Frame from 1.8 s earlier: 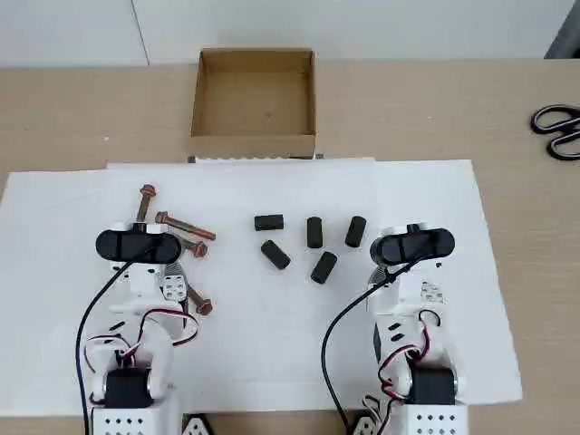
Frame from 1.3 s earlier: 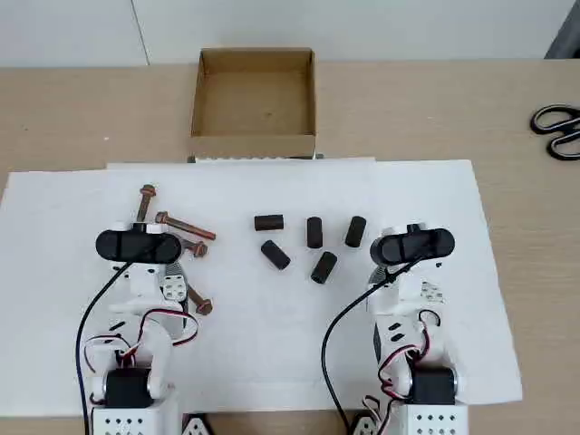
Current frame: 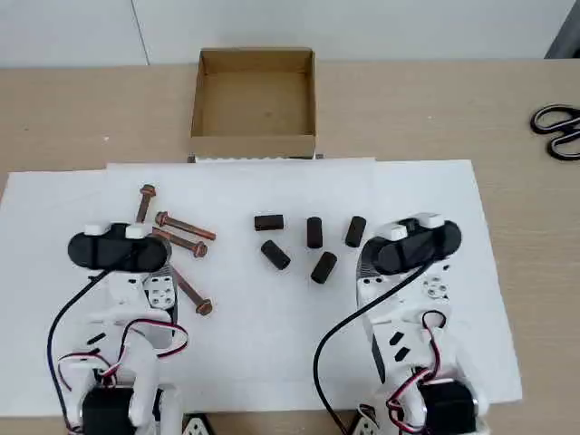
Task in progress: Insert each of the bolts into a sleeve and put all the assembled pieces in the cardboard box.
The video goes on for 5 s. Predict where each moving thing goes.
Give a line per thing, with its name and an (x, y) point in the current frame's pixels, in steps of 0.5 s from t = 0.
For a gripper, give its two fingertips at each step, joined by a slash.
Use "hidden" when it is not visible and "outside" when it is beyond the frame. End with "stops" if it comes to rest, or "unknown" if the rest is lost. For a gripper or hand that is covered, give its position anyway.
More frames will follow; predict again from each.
black cylindrical sleeve: (355, 231) (355, 231) (355, 231) (355, 231) (355, 231) (355, 231) (356, 232) (364, 225) (394, 229) (413, 238) (414, 243)
left gripper: (140, 241)/(152, 241) (128, 239)/(141, 240) (130, 248)/(144, 250) (134, 255)/(151, 258) (134, 256)/(154, 259) (134, 256)/(156, 260) (135, 258)/(157, 262) (127, 245)/(149, 248) (124, 221)/(146, 223) (124, 211)/(148, 213) (123, 208)/(146, 211)
right gripper: (373, 241)/(391, 237) (368, 234)/(393, 230) (351, 228)/(383, 224) (335, 231)/(371, 224) (332, 235)/(369, 226) (333, 235)/(369, 228) (342, 233)/(368, 230) (354, 224)/(374, 223) (384, 226)/(404, 228) (403, 234)/(423, 237) (404, 238)/(424, 242)

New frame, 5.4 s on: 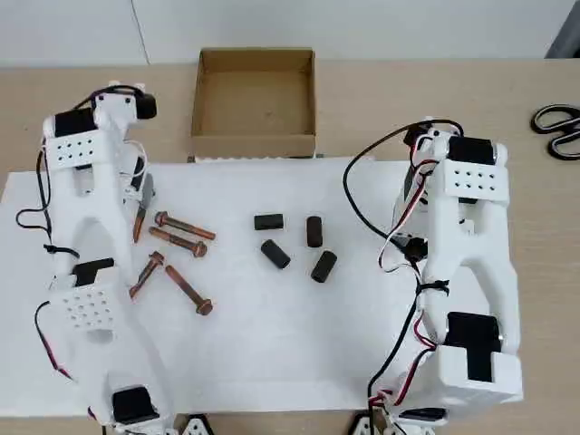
rusty flange bolt: (142, 213) (142, 213) (142, 213) (142, 212) (142, 200) (148, 182) (157, 197) (178, 211) (197, 226) (209, 236) (218, 247)
black cylindrical sleeve: (416, 247) (416, 247) (416, 247) (414, 242) (402, 222) (382, 221) (343, 247) (305, 267) (278, 277) (264, 278) hidden
left gripper: (122, 207)/(145, 209) (127, 208)/(149, 211) (133, 209)/(151, 212) (138, 205)/(149, 208) (138, 192)/(150, 195) (144, 168)/(156, 171) (152, 185)/(168, 184) (174, 205)/(193, 198) (195, 221)/(214, 212) (205, 230)/(226, 220) (213, 242)/(233, 234)
right gripper: (406, 242)/(426, 246) (406, 242)/(426, 246) (406, 242)/(426, 246) (404, 238)/(424, 241) (393, 221)/(414, 224) (371, 228)/(394, 227) (331, 253)/(353, 246) (294, 271)/(314, 261) (268, 282)/(287, 269) (255, 285)/(273, 270) (243, 283)/(260, 268)

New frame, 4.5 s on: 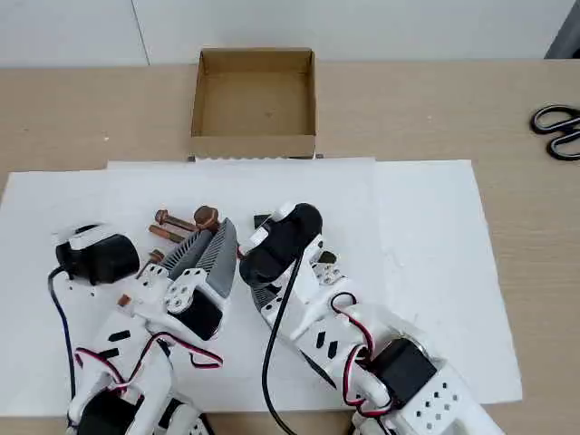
rusty flange bolt: (209, 236) (218, 247) (227, 259) (228, 261) (227, 261) hidden hidden hidden hidden hidden hidden
left gripper: (205, 230)/(226, 220) (213, 242)/(233, 234) (221, 254)/(240, 248) (220, 255)/(243, 256) (216, 253)/(246, 263) (204, 241)/(240, 265) (188, 239)/(218, 258) (170, 240)/(193, 249) (159, 241)/(178, 243) stops
right gripper: (255, 285)/(273, 270) (243, 283)/(260, 268) (231, 282)/(246, 266) (228, 281)/(243, 265) (227, 280)/(242, 264) (236, 273)/(253, 258) (248, 218)/(265, 205) (261, 151)/(277, 140) (268, 107)/(283, 96) (268, 101)/(284, 88) (272, 107)/(296, 92)

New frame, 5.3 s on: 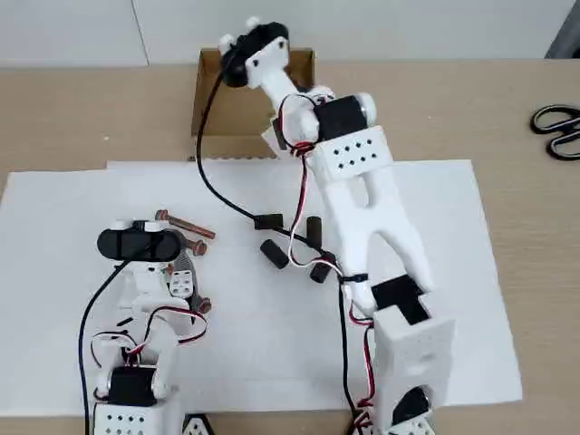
black cylindrical sleeve: (314, 232) (314, 232) (314, 232) (314, 232) (314, 232) (314, 234) (307, 218) hidden hidden (419, 271) (421, 270)
left gripper: (159, 241)/(178, 243) (159, 241)/(178, 243) (159, 241)/(177, 243) (159, 241)/(177, 243) (159, 241)/(177, 243) (159, 241)/(177, 243) (159, 241)/(177, 243) (143, 228)/(161, 229) (120, 247)/(140, 248) (127, 270)/(147, 278) (125, 268)/(144, 278)
right gripper: (277, 116)/(303, 103) (288, 171)/(318, 164) (289, 209)/(319, 203) (293, 222)/(322, 216) (296, 235)/(325, 228) (303, 237)/(323, 231) (297, 220)/(317, 215) (332, 199)/(353, 196) (384, 235)/(406, 237) (408, 273)/(430, 277) (409, 273)/(431, 277)

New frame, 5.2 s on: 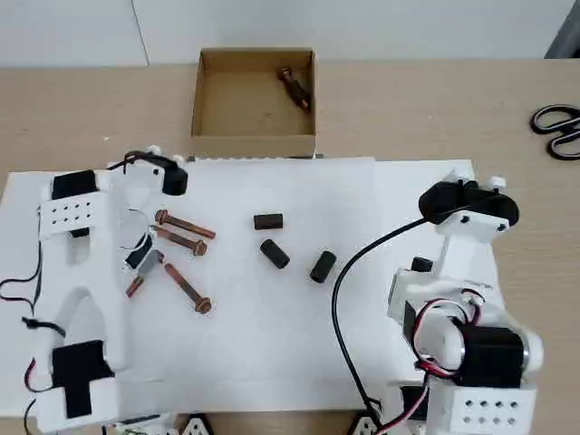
rusty flange bolt: (144, 275) (144, 275) (144, 275) (137, 267) (121, 231) (140, 230) (168, 240) (196, 250) (198, 245) (196, 245) (190, 242)
black cylindrical sleeve: (421, 269) (420, 270) (419, 271) (421, 267) (405, 256) (360, 263) (307, 276) (255, 288) (252, 293) hidden hidden
left gripper: (124, 267)/(143, 278) (129, 269)/(145, 279) (134, 271)/(147, 280) (128, 263)/(140, 271) (115, 220)/(129, 228) (135, 220)/(151, 223) (163, 233)/(182, 230) (191, 246)/(213, 237) (193, 240)/(214, 229) (190, 239)/(211, 228) (184, 236)/(205, 225)
right gripper: (410, 273)/(432, 276) (408, 274)/(431, 277) (407, 274)/(430, 278) (409, 272)/(432, 275) (394, 264)/(417, 264) (349, 273)/(371, 268) (299, 285)/(318, 275) (248, 297)/(266, 282) (246, 303)/(263, 286) (240, 301)/(256, 285) (233, 299)/(250, 283)

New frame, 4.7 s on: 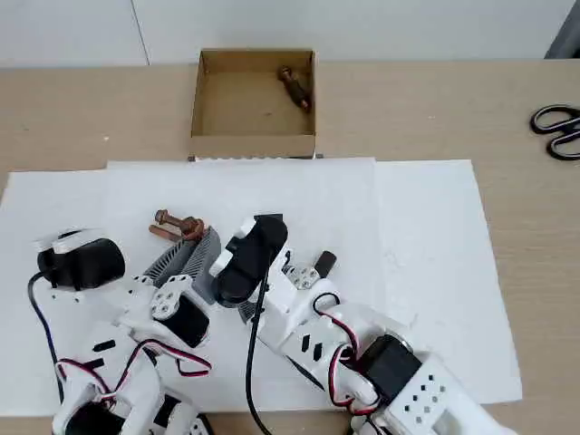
rusty flange bolt: (195, 246) (188, 240) (199, 244) (205, 256) (212, 264) (221, 260) (233, 253) (263, 221) (293, 189) (323, 158) hidden
left gripper: (189, 239)/(210, 228) (180, 234)/(201, 222) (194, 238)/(215, 227) (197, 251)/(217, 244) (202, 258)/(224, 254) (206, 256)/(232, 261) (179, 246)/(217, 249) (170, 247)/(200, 249) (161, 247)/(183, 249) (152, 248)/(166, 248) (152, 248)/(166, 248)
right gripper: (236, 300)/(252, 284) (232, 299)/(248, 283) (228, 295)/(245, 279) (215, 285)/(230, 269) (210, 280)/(226, 264) (218, 275)/(234, 259) (229, 269)/(246, 253) (257, 234)/(275, 222) (285, 200)/(304, 191) (314, 165)/(333, 160) (294, 116)/(313, 111)

